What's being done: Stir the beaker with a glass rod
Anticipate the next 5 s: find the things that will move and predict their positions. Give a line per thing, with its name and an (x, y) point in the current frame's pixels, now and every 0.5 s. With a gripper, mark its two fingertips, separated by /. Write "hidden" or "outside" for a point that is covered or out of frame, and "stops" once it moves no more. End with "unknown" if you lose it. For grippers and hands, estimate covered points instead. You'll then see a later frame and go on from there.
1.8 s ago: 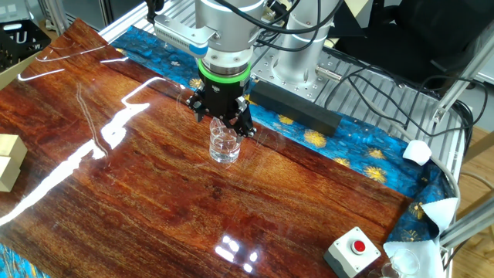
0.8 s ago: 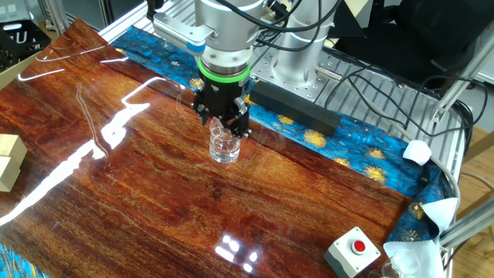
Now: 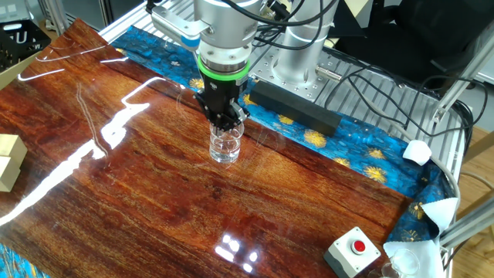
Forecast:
gripper: (221, 135)/(219, 133) (216, 131)/(216, 131) (208, 121)/(208, 121) (205, 116)/(205, 116) stops

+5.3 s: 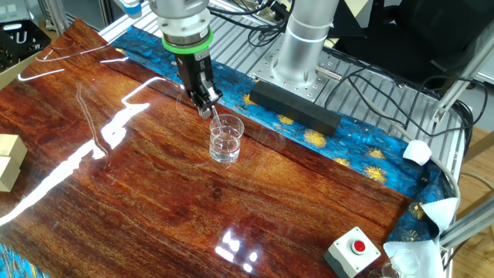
gripper: (206, 115)/(206, 115) (205, 106)/(205, 106) (199, 93)/(199, 93) (193, 86)/(193, 86) (188, 83)/(184, 80) stops

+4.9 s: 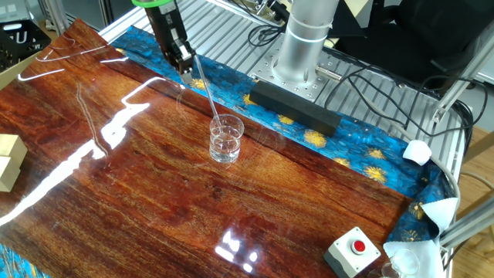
gripper: (187, 81)/(187, 81) (189, 83)/(185, 78) (191, 79)/(183, 70) (193, 72)/(178, 58) (196, 66)/(183, 53) (204, 62)/(191, 50) (205, 60)/(193, 51) (211, 63)/(200, 53) (208, 67)/(200, 60) (208, 70)/(200, 63) (206, 73)/(198, 66)

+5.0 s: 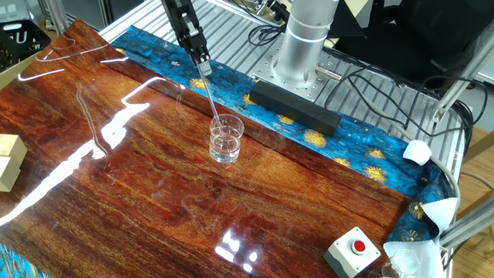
glass beaker with water: (225, 139) (225, 139) (225, 139) (225, 139) (225, 139) (225, 139) (225, 137) (223, 134) (221, 130) stops
gripper: (206, 73)/(198, 65) (205, 74)/(197, 66) (205, 73)/(200, 69) (204, 72)/(203, 70) (208, 69)/(206, 68) (212, 66)/(211, 65) (215, 64)/(214, 62) stops

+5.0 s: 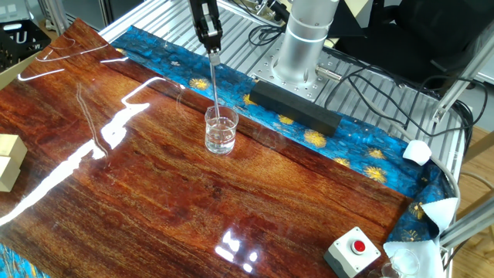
glass rod: (215, 96) (213, 95) (210, 83) (206, 75) (205, 69) (207, 73) (209, 75) (210, 76) (211, 82) (212, 90) (213, 93)
gripper: (215, 62)/(215, 61) (212, 61)/(211, 60) (209, 49)/(209, 48) (202, 38)/(202, 37) (202, 33)/(202, 32) (206, 39)/(206, 38) (211, 44)/(211, 43) (210, 47)/(209, 46) (213, 54)/(213, 53) (214, 60)/(213, 59) (213, 62)/(213, 61)

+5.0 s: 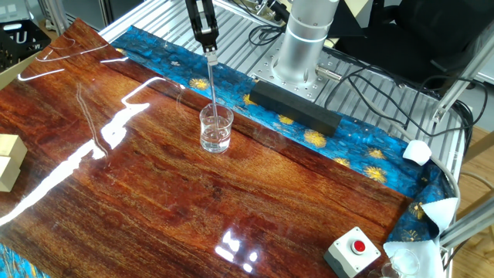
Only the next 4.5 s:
glass rod: (213, 93) (213, 93) (214, 93) (214, 94) (213, 96) (213, 98) (215, 99) (217, 100) (219, 100) (223, 102)
gripper: (213, 62)/(213, 61) (213, 62)/(213, 61) (213, 62)/(213, 61) (213, 62)/(212, 61) (213, 62)/(212, 61) (217, 70)/(216, 69) (220, 72)/(218, 71) (223, 71)/(221, 69) (229, 67)/(228, 65) (232, 75)/(230, 73)

